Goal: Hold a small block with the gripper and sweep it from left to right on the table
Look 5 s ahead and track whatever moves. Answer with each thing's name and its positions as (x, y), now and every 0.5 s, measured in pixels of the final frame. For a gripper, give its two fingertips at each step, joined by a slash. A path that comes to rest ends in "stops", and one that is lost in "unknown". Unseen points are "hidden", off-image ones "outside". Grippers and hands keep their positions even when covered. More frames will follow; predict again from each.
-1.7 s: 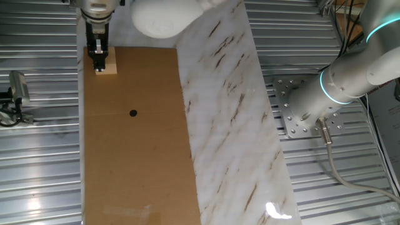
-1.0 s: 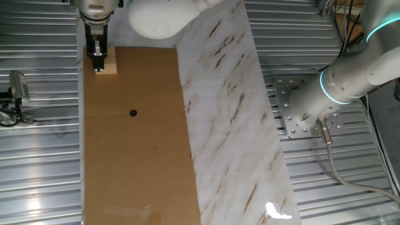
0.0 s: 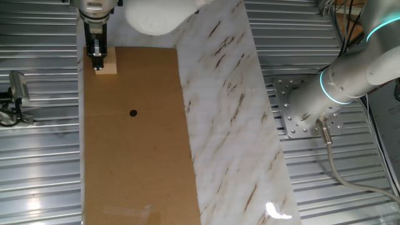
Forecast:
small wooden block: (105, 61) (104, 62) (103, 65) (102, 68) (102, 71) (101, 74) (102, 76) (101, 79) (101, 81) (102, 84) (102, 85)
gripper: (99, 67)/(98, 52) (98, 69)/(97, 53) (97, 71)/(97, 55) (96, 75)/(96, 59) (96, 77)/(96, 61) (93, 81)/(95, 64) (94, 83)/(96, 66) (93, 86)/(95, 70) (94, 87)/(96, 71) (93, 90)/(96, 74) (94, 91)/(96, 75)

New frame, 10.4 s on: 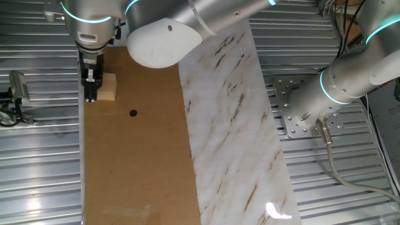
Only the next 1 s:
gripper: (93, 99)/(96, 70) (93, 99)/(97, 70) (97, 86)/(98, 58)

